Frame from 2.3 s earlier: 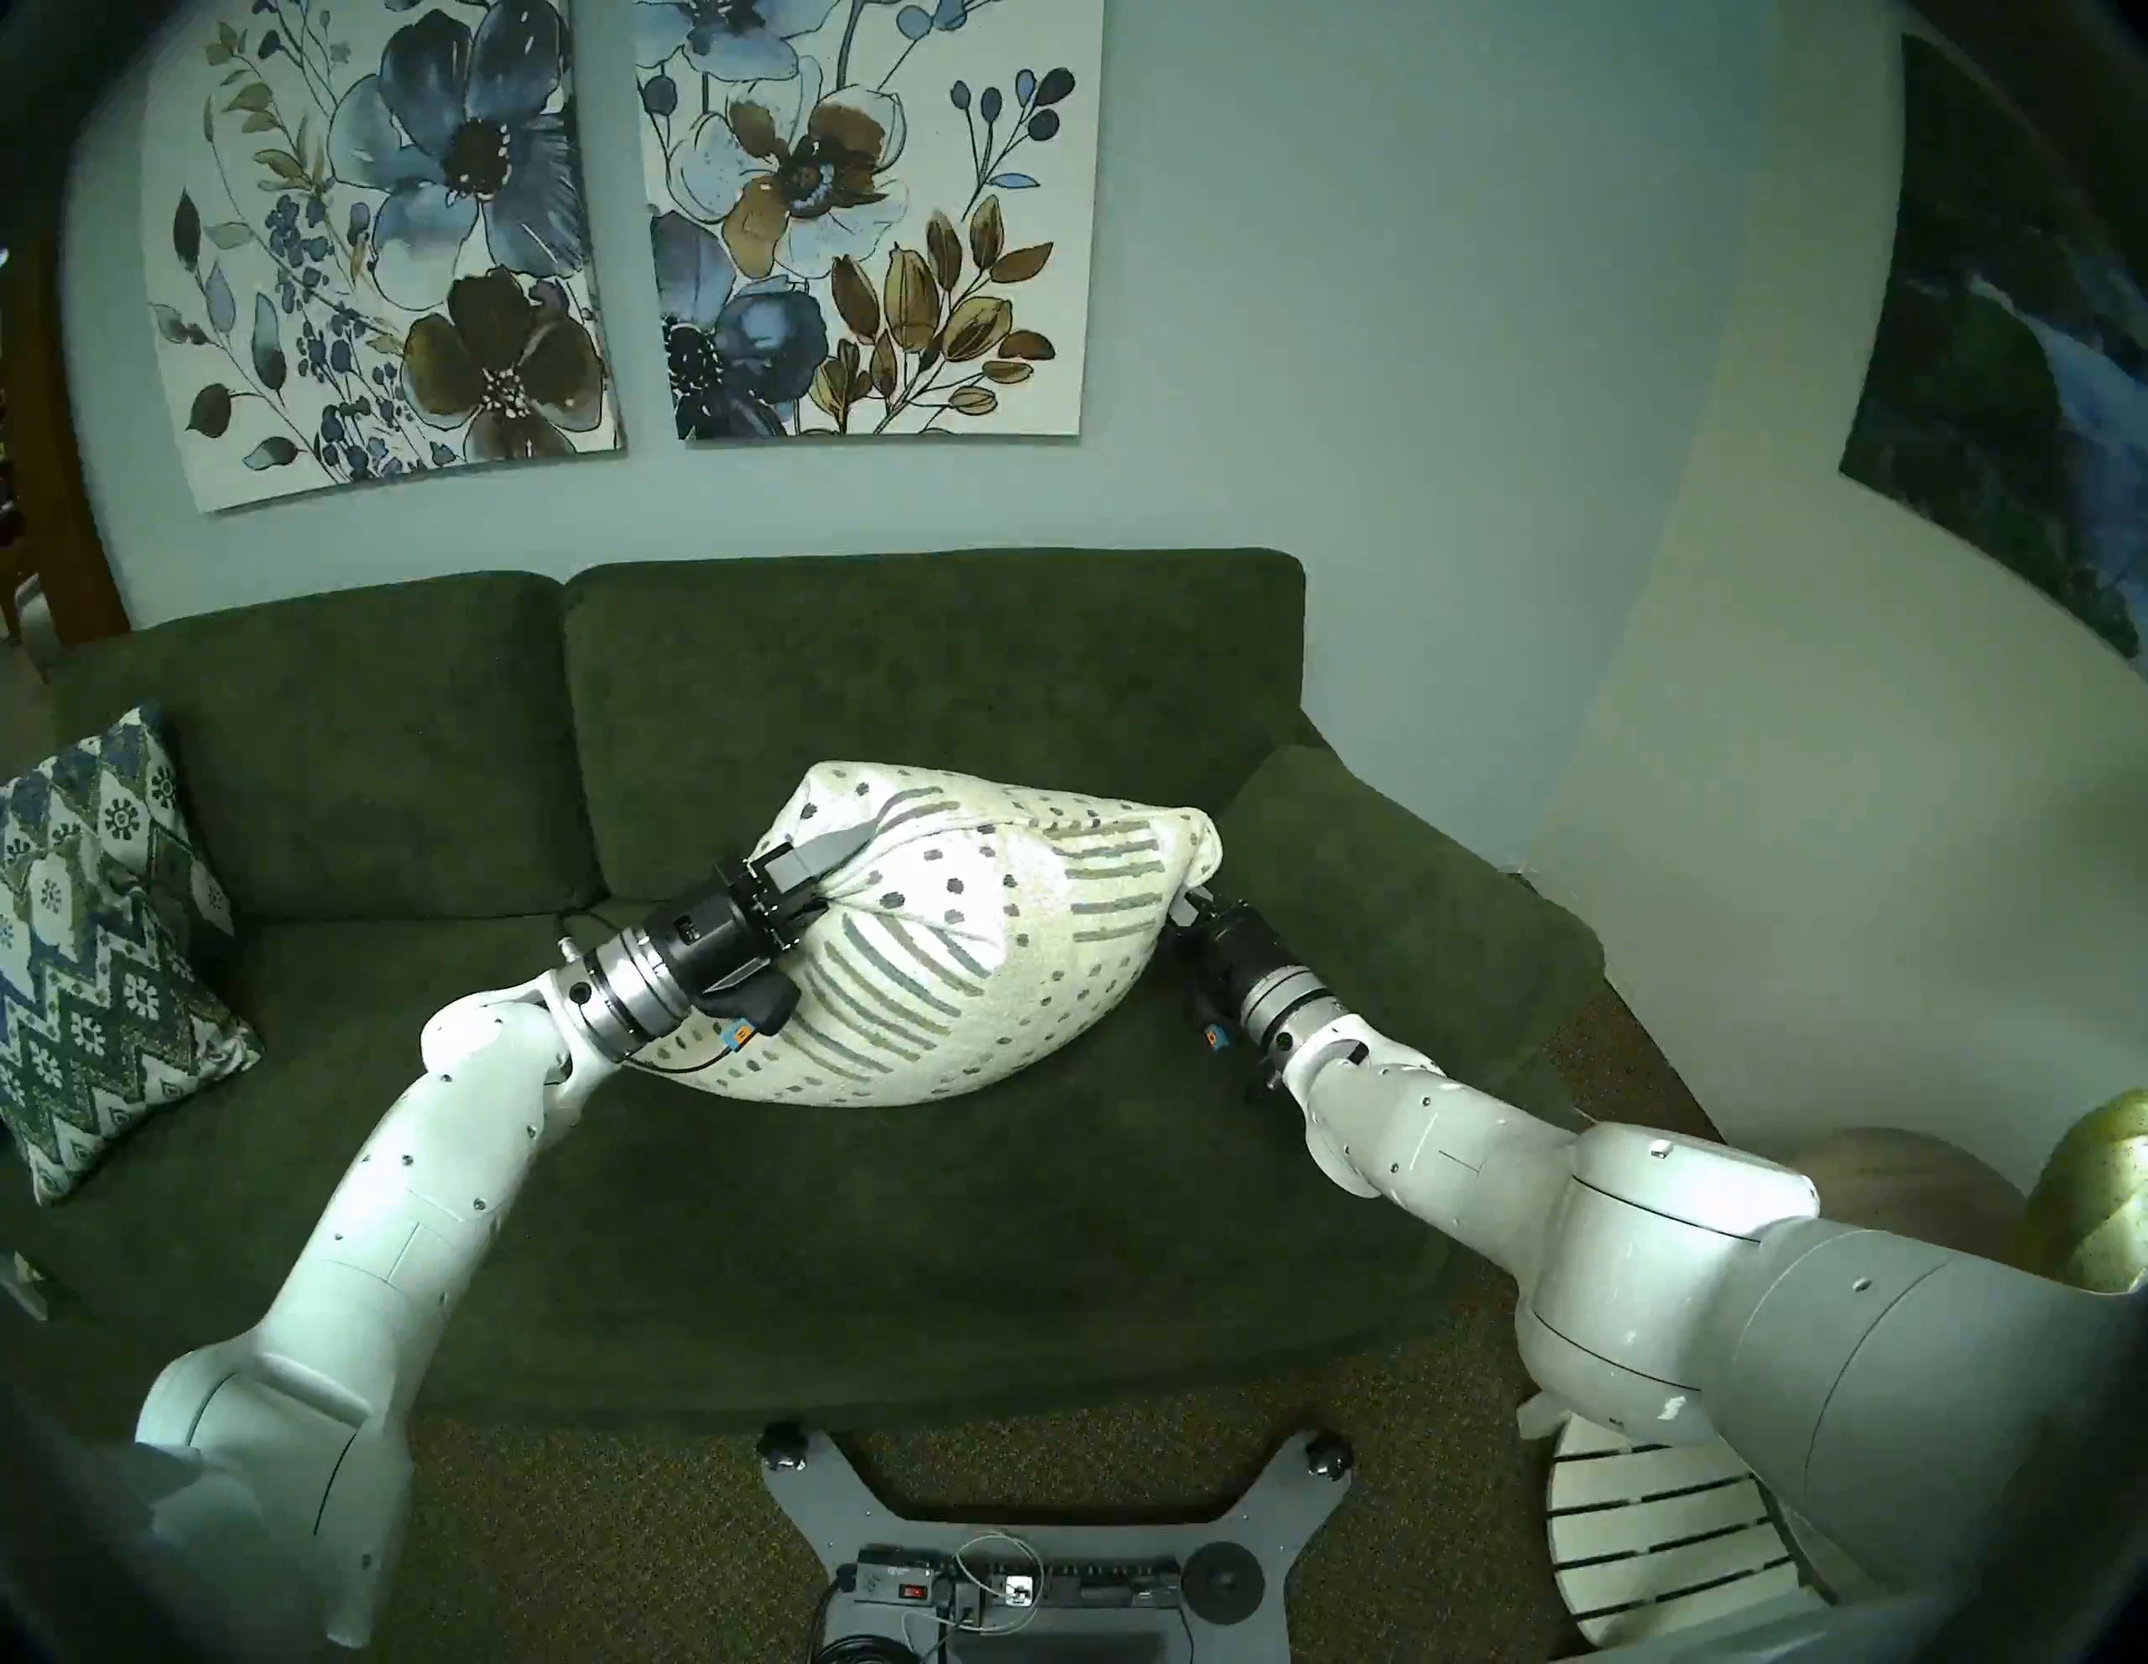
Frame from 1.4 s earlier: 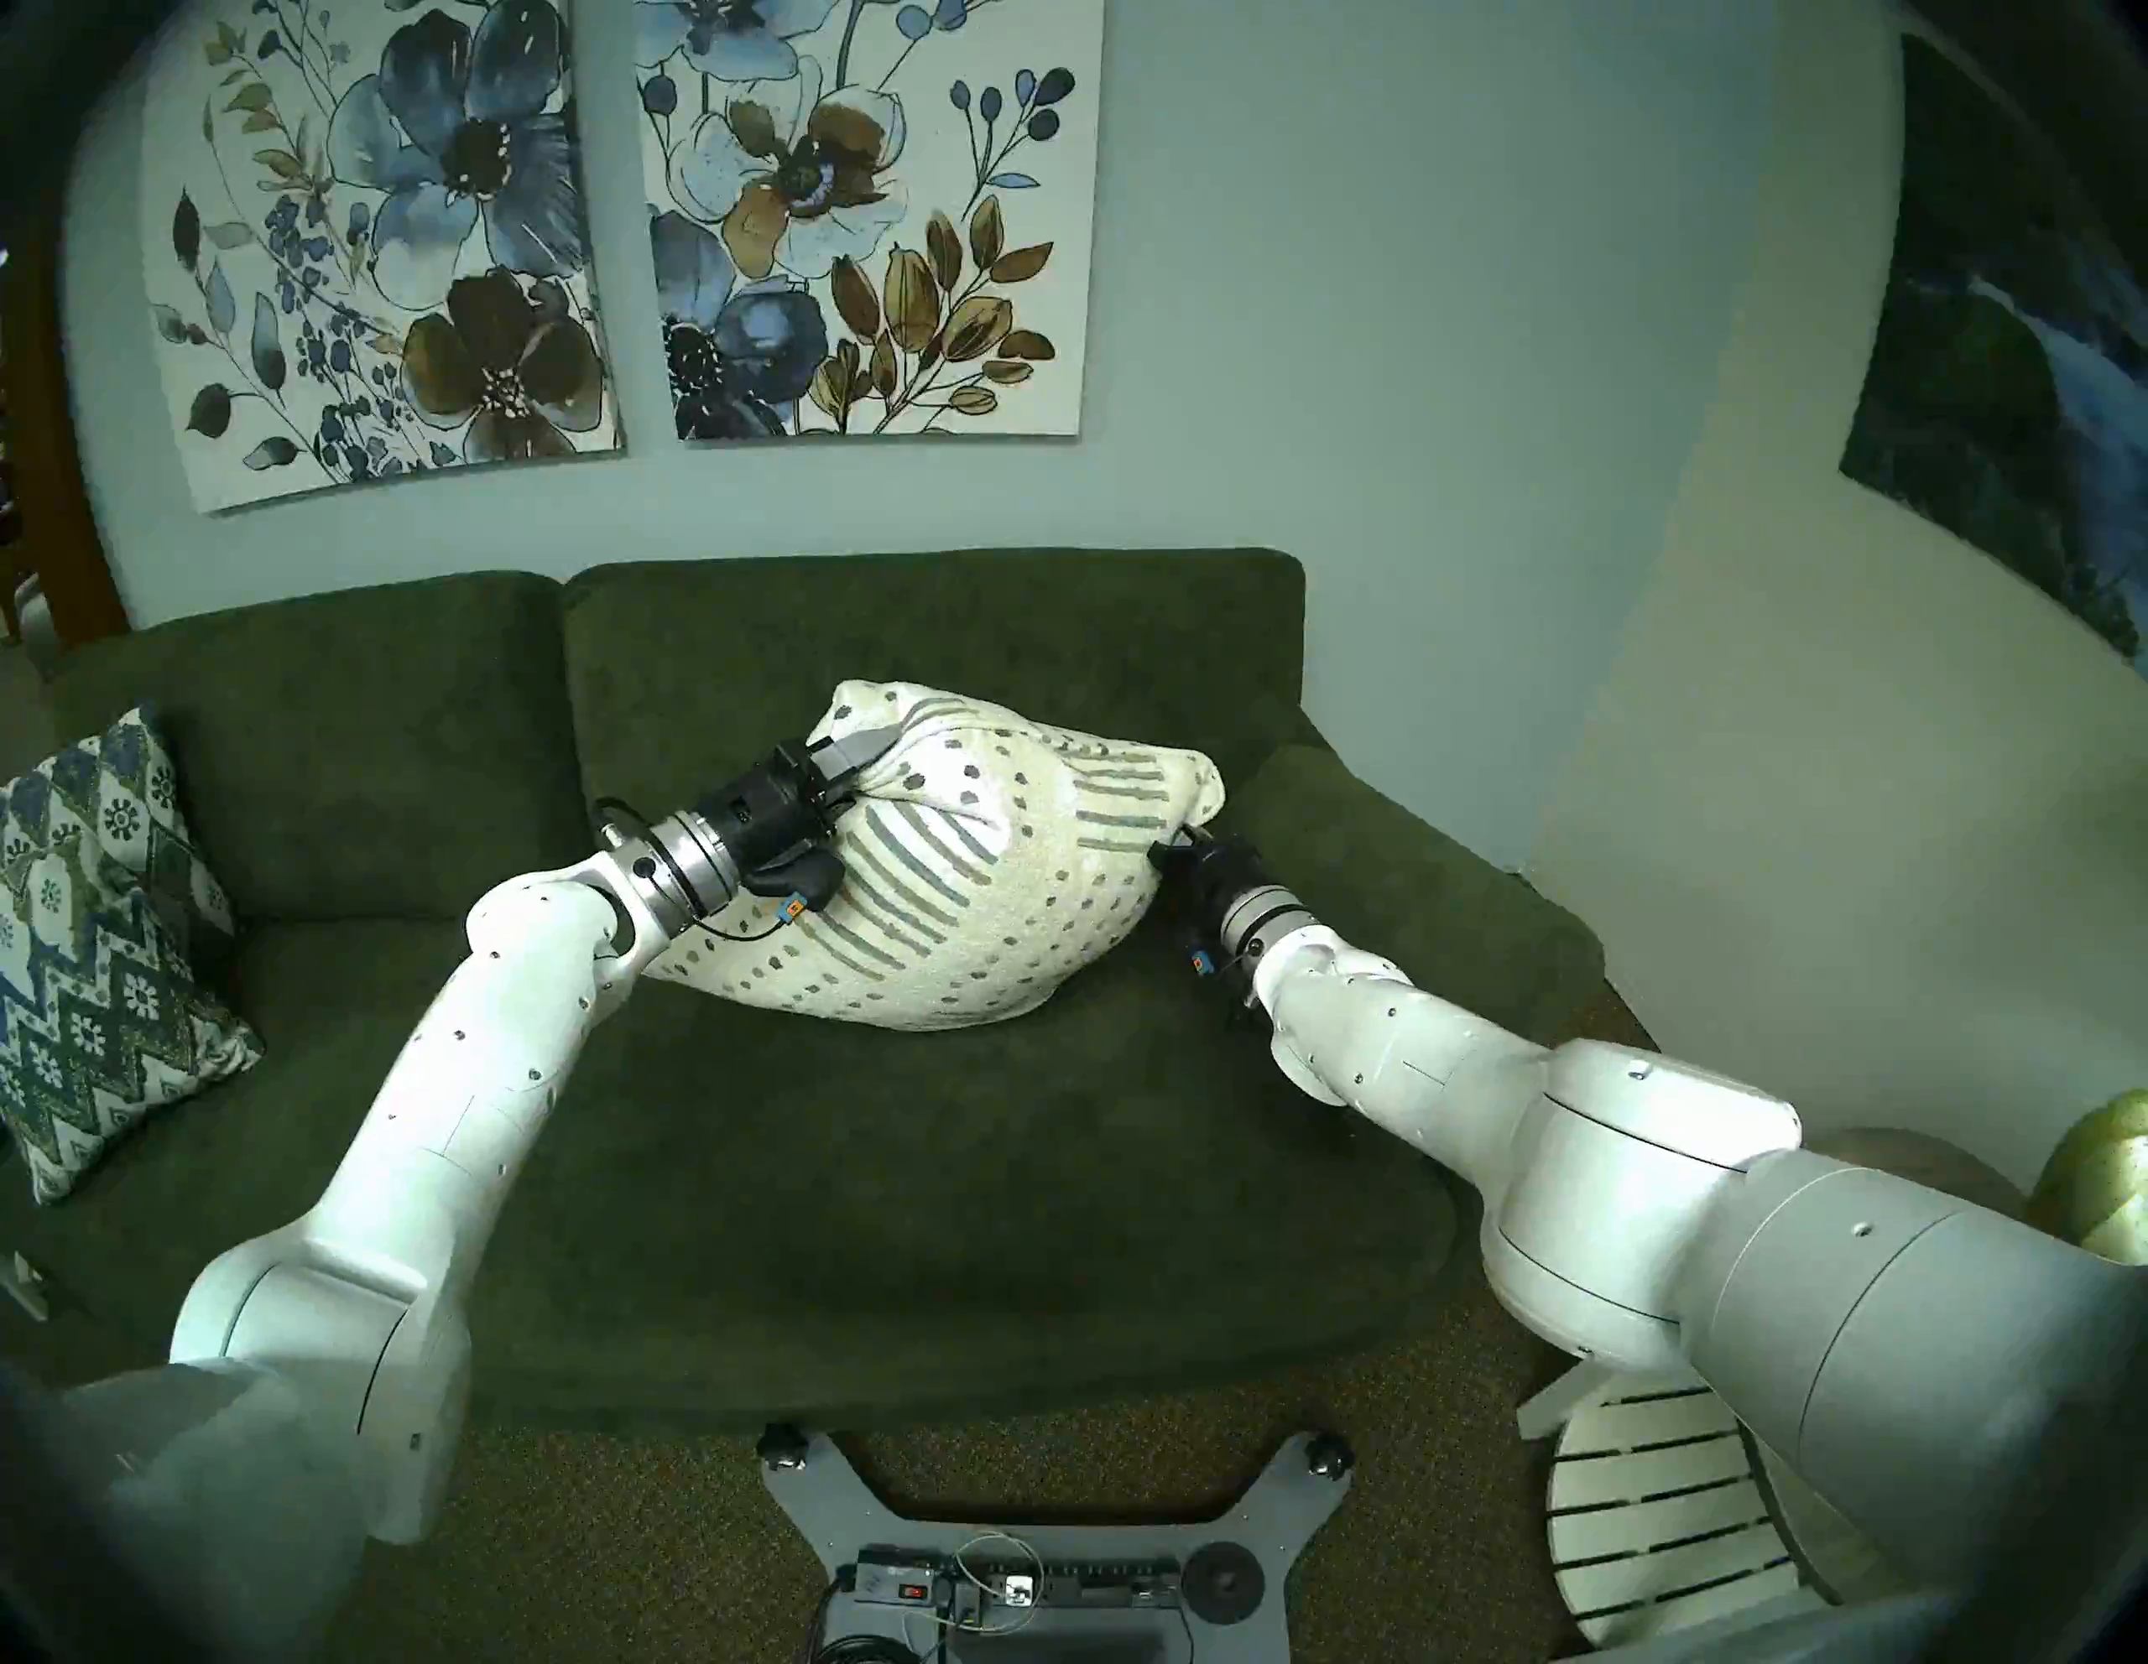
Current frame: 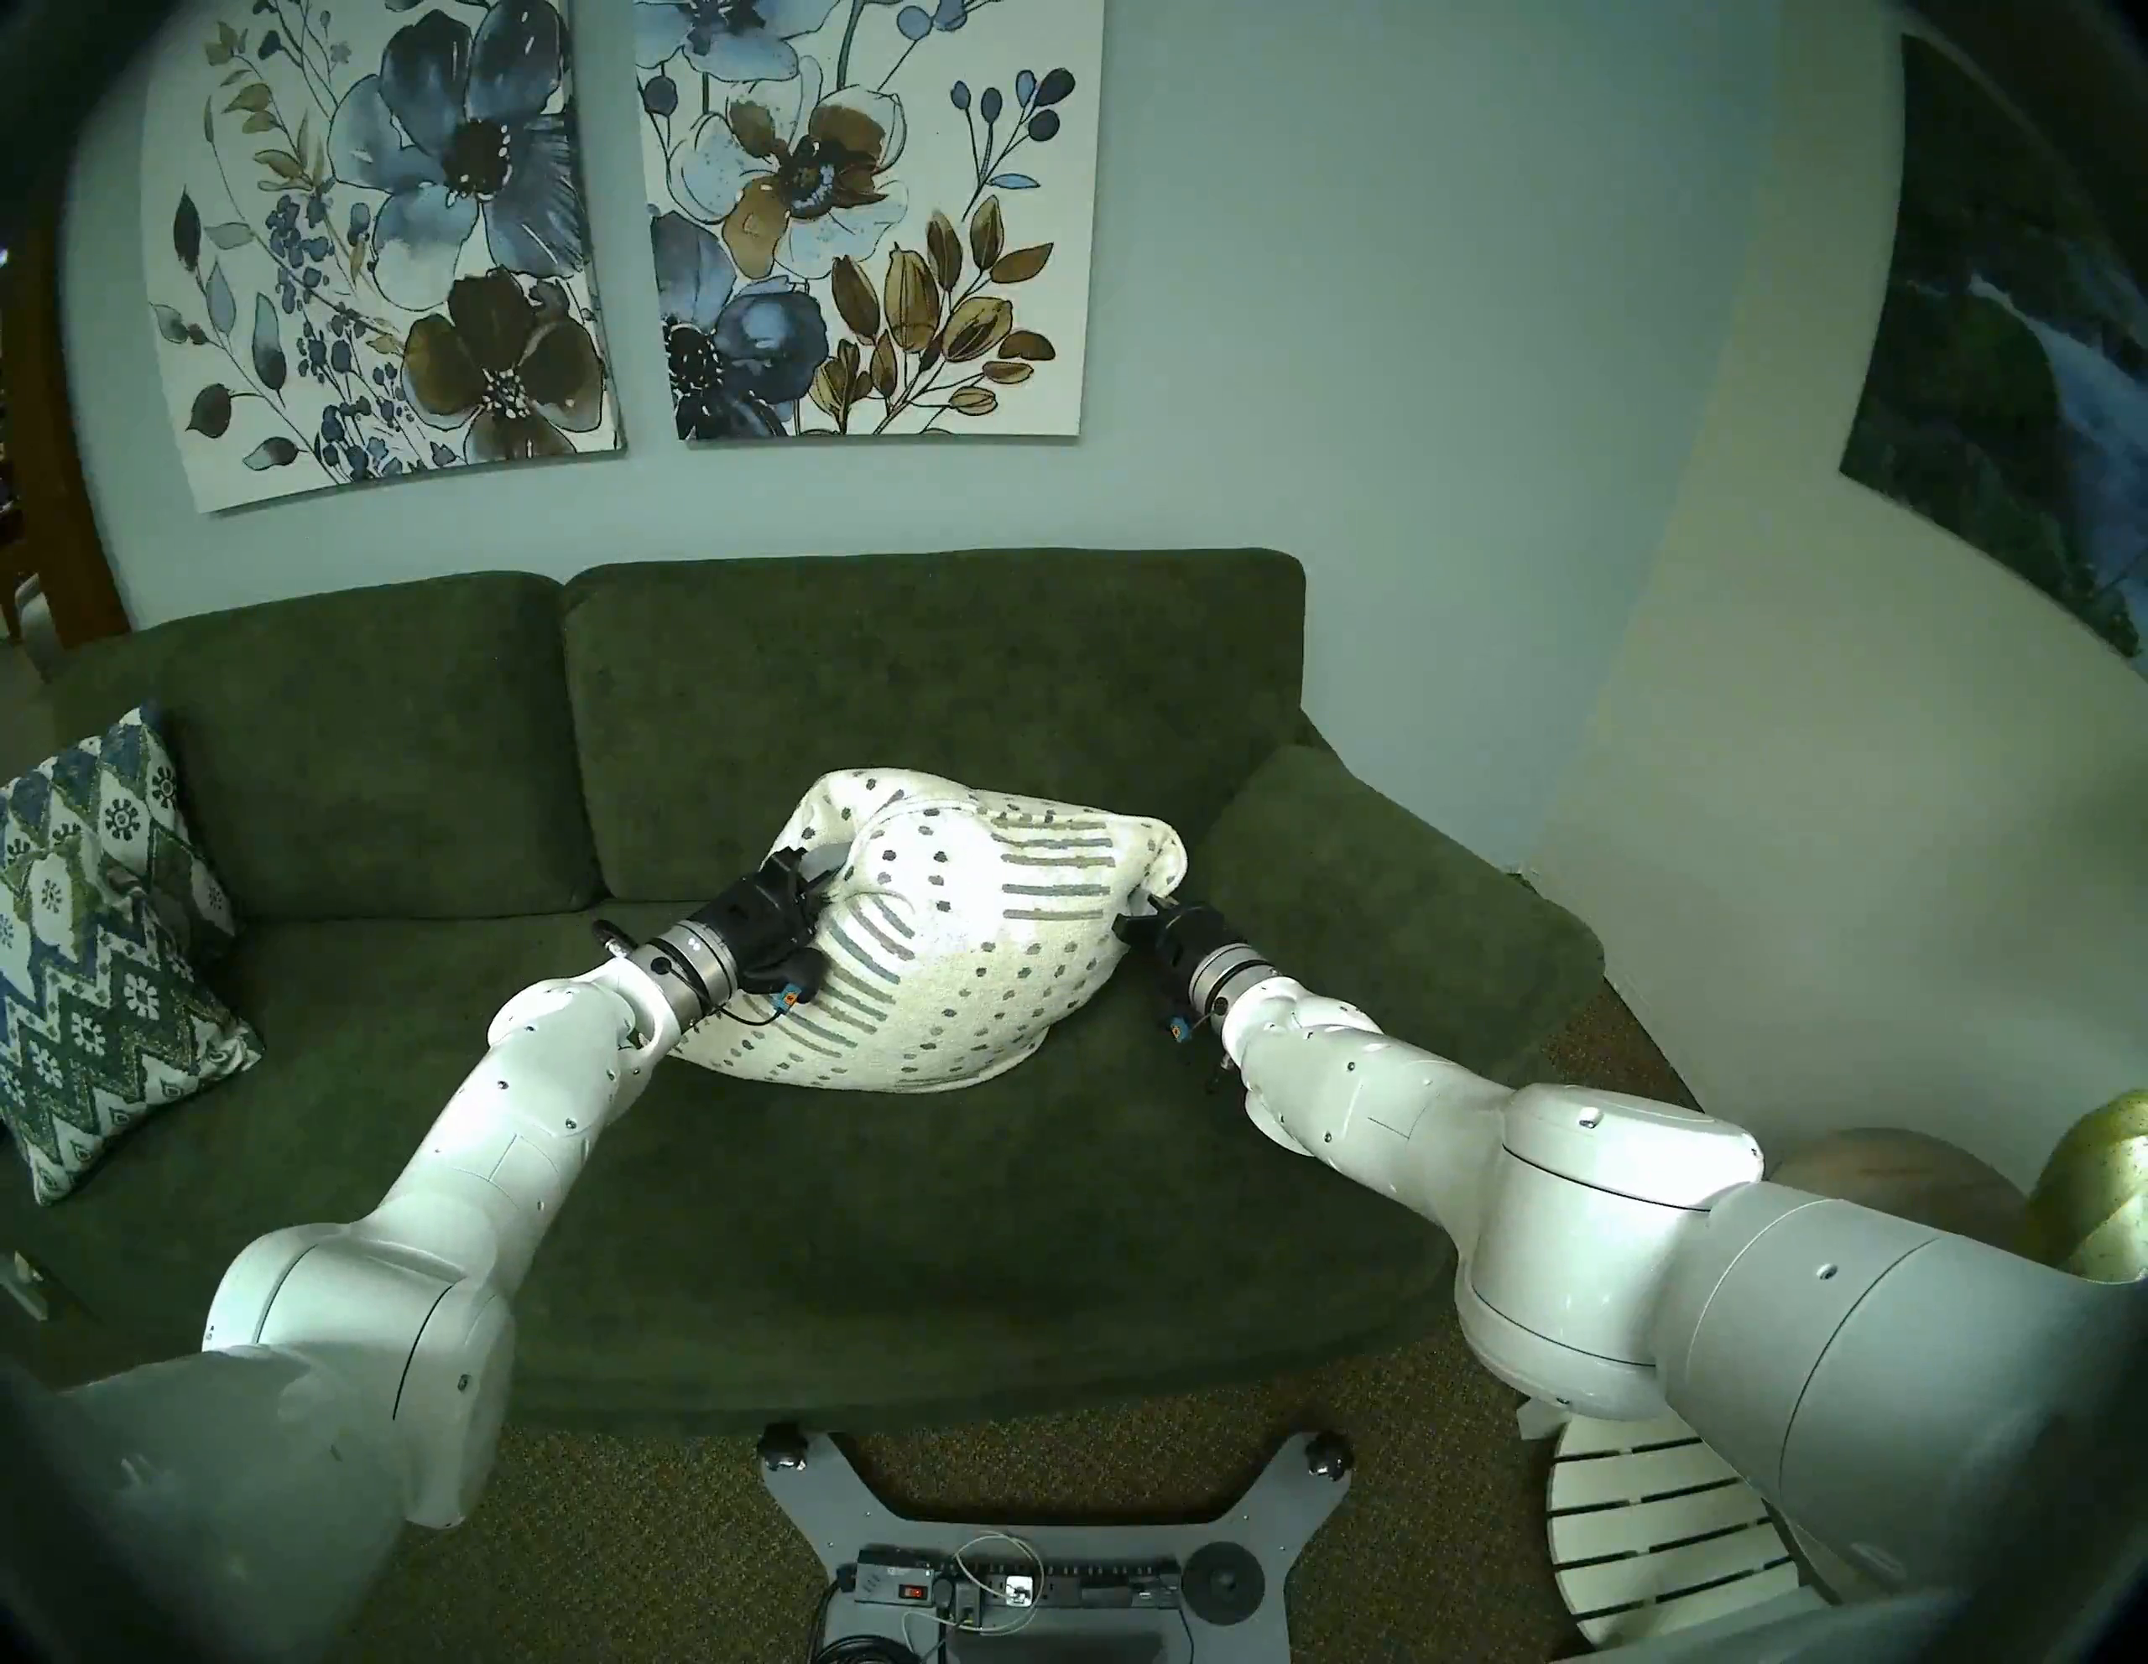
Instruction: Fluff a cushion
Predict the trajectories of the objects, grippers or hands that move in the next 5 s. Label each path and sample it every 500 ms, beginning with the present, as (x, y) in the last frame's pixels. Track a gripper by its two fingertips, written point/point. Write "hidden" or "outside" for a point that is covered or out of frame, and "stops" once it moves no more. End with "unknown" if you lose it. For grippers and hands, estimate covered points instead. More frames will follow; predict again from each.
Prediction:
cream cushion with dots and stripes: (933, 929) (940, 961) (934, 996) (920, 1030) (916, 1074) (913, 1087) (930, 1058) (946, 1029) (963, 1000) (955, 1022) (948, 1044)
robot's left gripper: (827, 875)/(824, 883) (834, 913)/(831, 950) (829, 976)/(832, 1014) (785, 1056)/(794, 1099) (775, 1159)/(775, 1213) (780, 1189)/(774, 1246) (766, 1187)/(760, 1245) (749, 1194)/(744, 1254) (732, 1188)/(732, 1250) (712, 1133)/(725, 1197) (660, 1054)/(691, 1120)
robot's right gripper: (1154, 909)/(1155, 909) (1159, 936)/(1161, 936) (1165, 971)/(1167, 971) (1149, 993)/(1150, 993) (1150, 1042)/(1151, 1042) (1161, 1057)/(1162, 1057) (1133, 944)/(1180, 935) (1102, 840)/(1140, 814) (1093, 781)/(1119, 737) (993, 848)/(1013, 806) (968, 964)/(999, 942)

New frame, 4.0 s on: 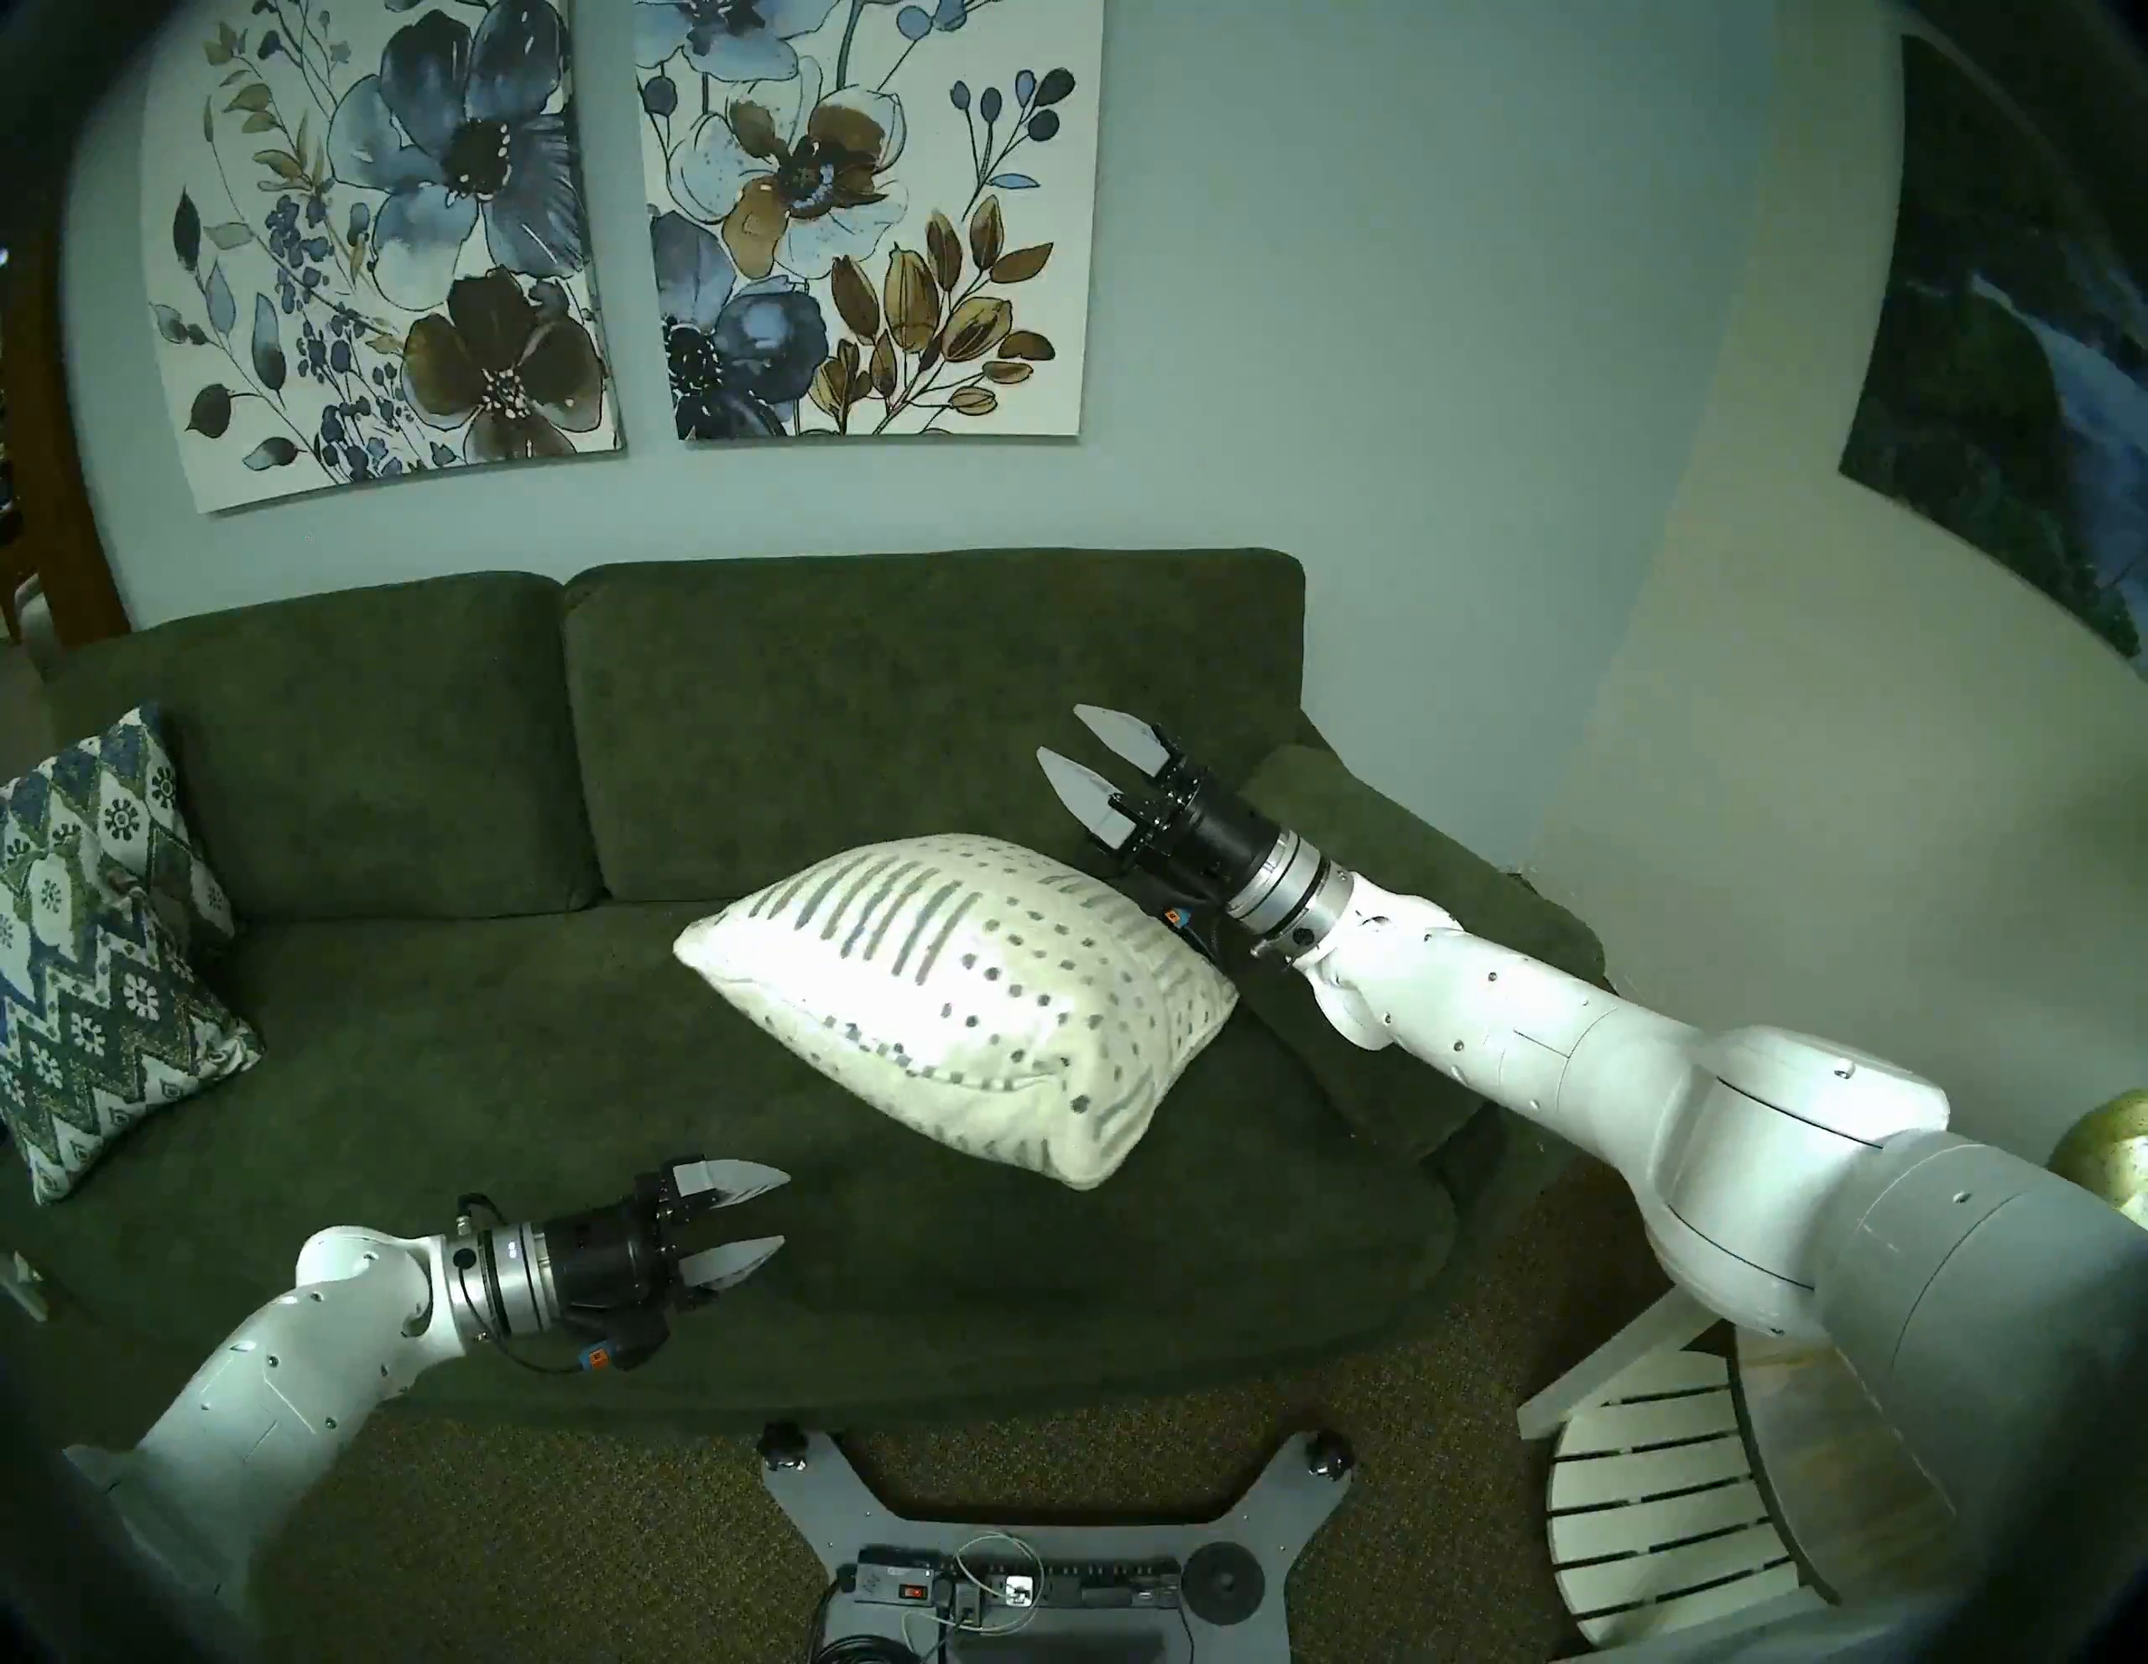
cream cushion with dots and stripes: (963, 1000) (955, 1022) (948, 1044) (942, 1064) (941, 1083) (938, 1095) (934, 1098) stops
robot's left gripper: (732, 1188)/(732, 1250) (712, 1133)/(725, 1197) (660, 1054)/(691, 1120) (676, 950)/(725, 1015) (672, 941)/(725, 1006) (664, 957)/(717, 1023) (799, 1065)/(827, 1131) (820, 1083)/(831, 1148) (831, 1096)/(841, 1160) (851, 1096)/(865, 1156) (832, 1142)/(852, 1199)
robot's right gripper: (1093, 781)/(1119, 737) (993, 848)/(1013, 806) (968, 964)/(999, 942) (957, 1021)/(996, 1013) (946, 1083)/(986, 1082) (937, 1111)/(975, 1115) (923, 1107)/(957, 1111) (920, 1138)/(948, 1138) (934, 1182)/(957, 1178) (962, 1110)/(983, 1099) (911, 966)/(933, 957)

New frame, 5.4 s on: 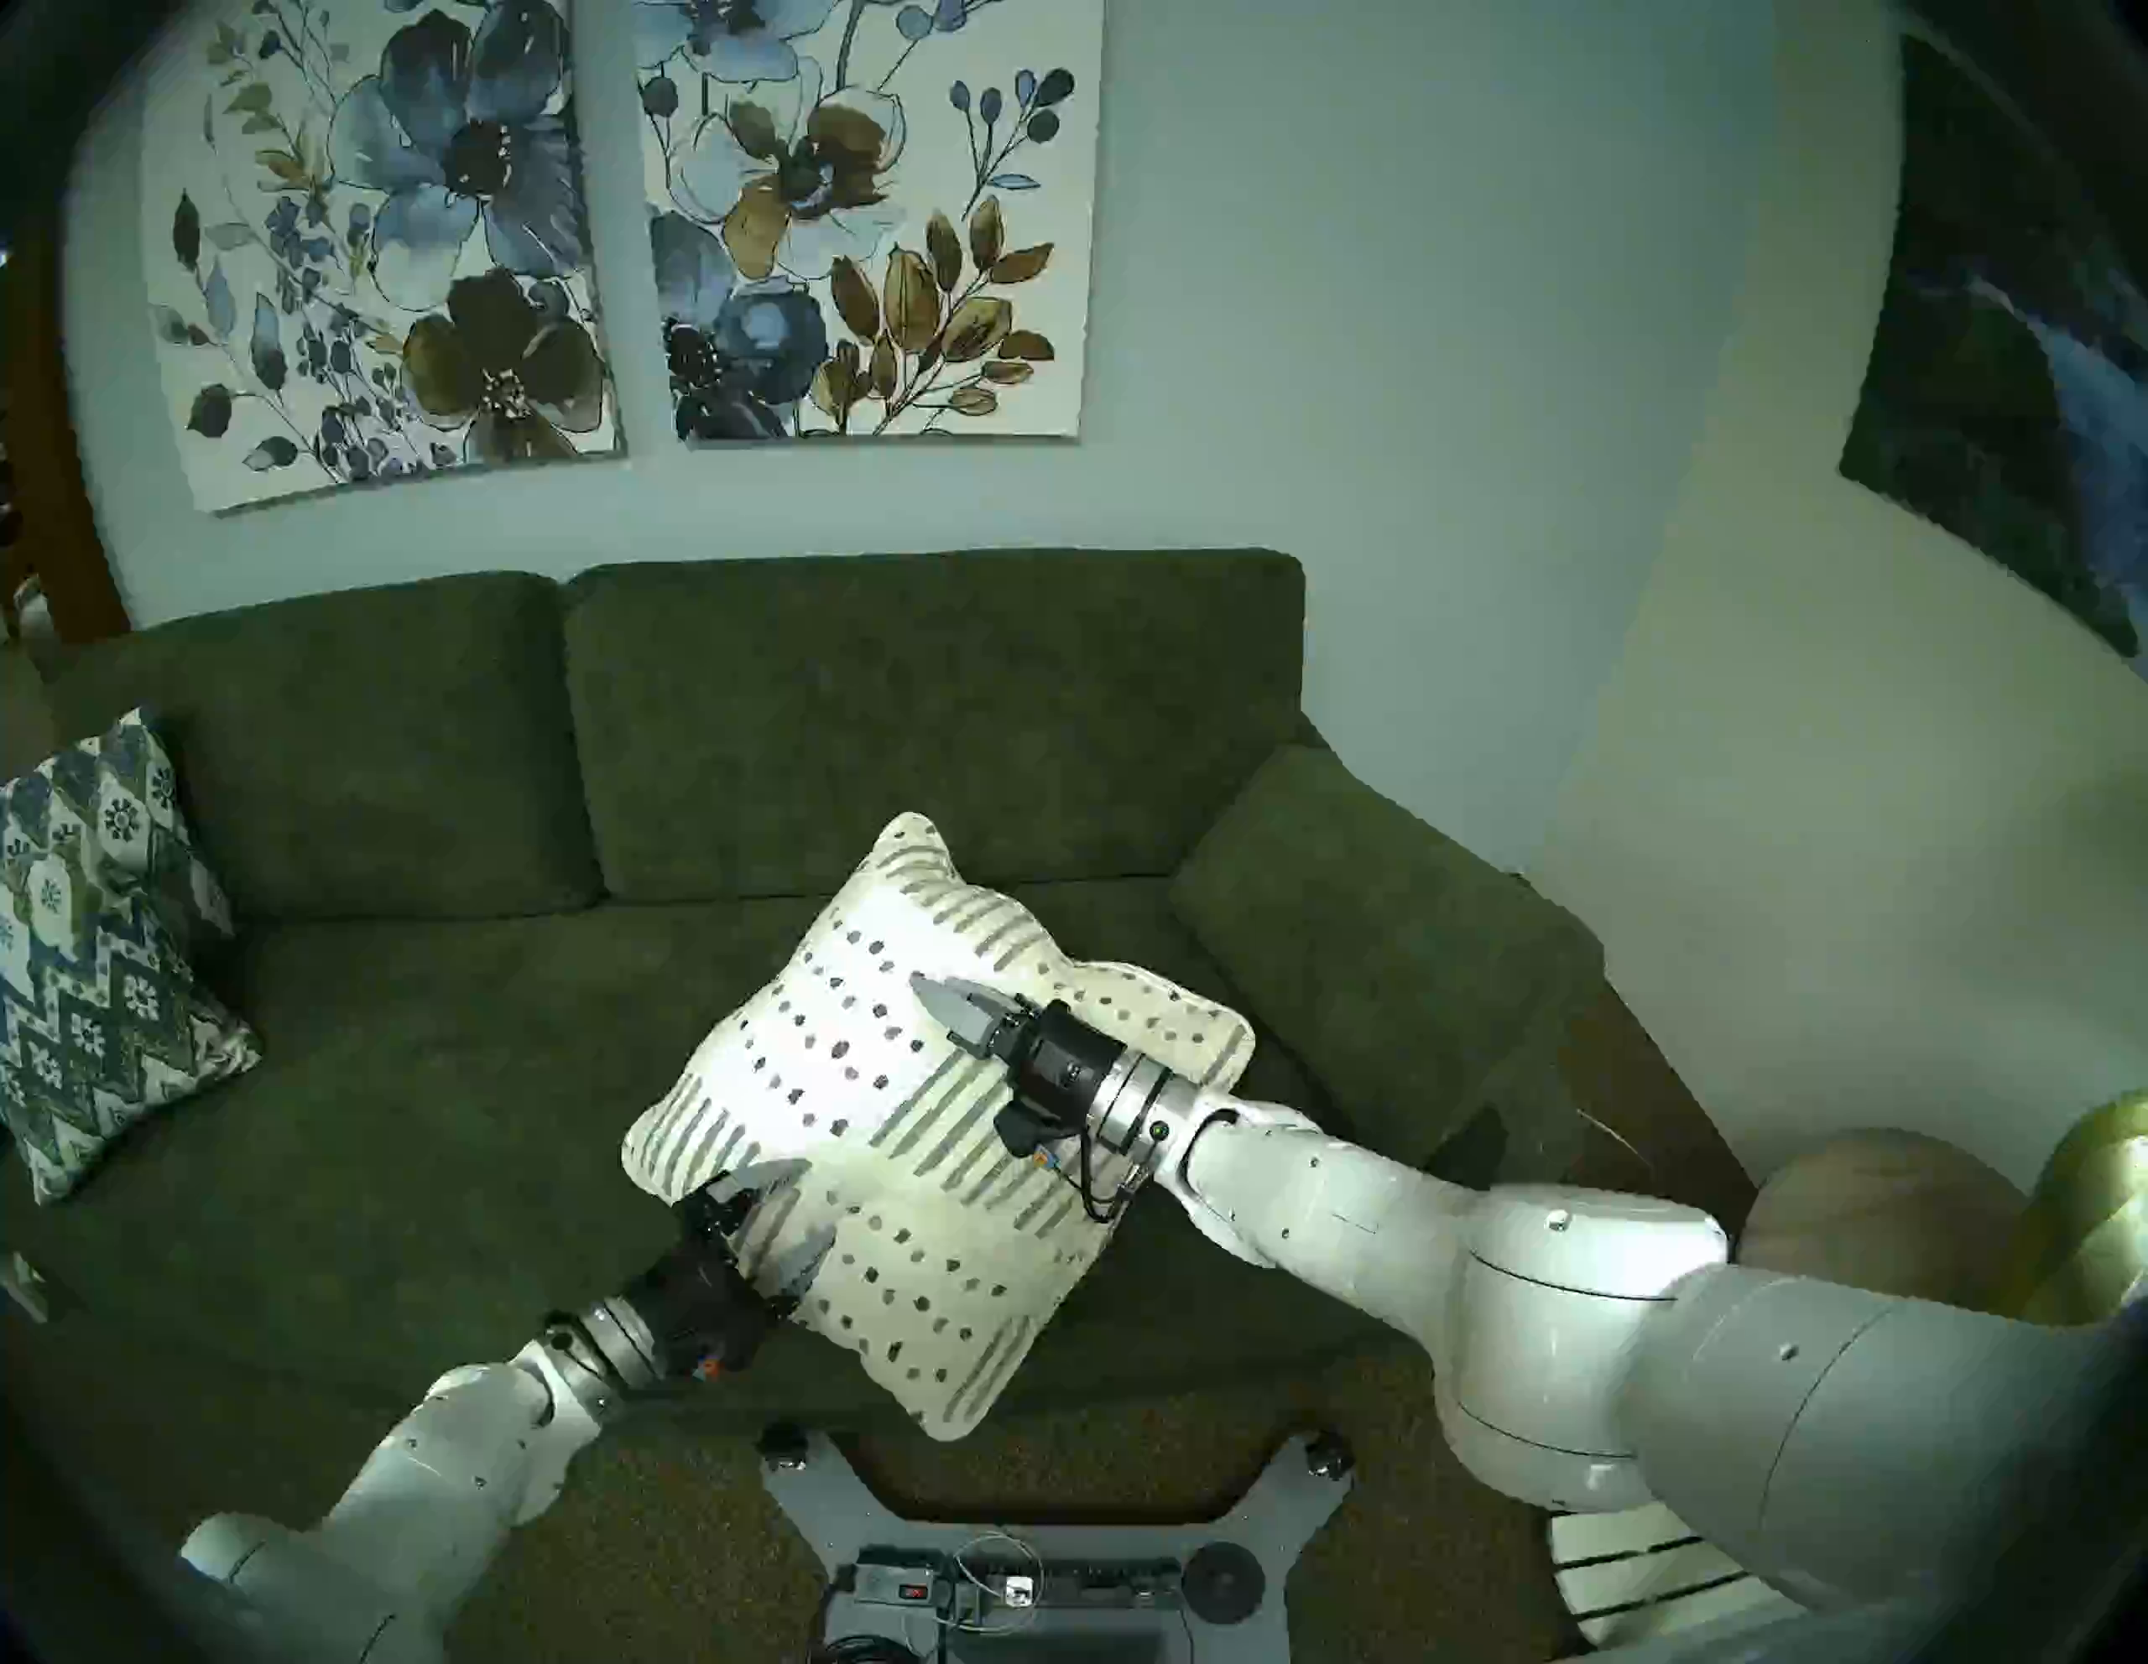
robot's left gripper: (768, 1191)/(793, 1248) (743, 1192)/(768, 1256) (724, 1129)/(748, 1192) (756, 1015)/(787, 1072) (782, 1005)/(814, 1060) (831, 1151)/(844, 1209) (831, 1142)/(840, 1195) (808, 998)/(838, 1042) (766, 944)/(805, 989) (661, 927)/(702, 971) (646, 946)/(688, 995)
robot's right gripper: (954, 1005)/(983, 1005) (974, 1033)/(1002, 1039) (994, 1038)/(1022, 1048) (995, 1050)/(1022, 1062) (993, 1060)/(1018, 1074) (984, 1066)/(1000, 1076) (968, 1084)/(974, 1091) (950, 1047)/(949, 1044) (1033, 908)/(1033, 902) (1170, 847)/(1176, 840) (1210, 835)/(1215, 826)

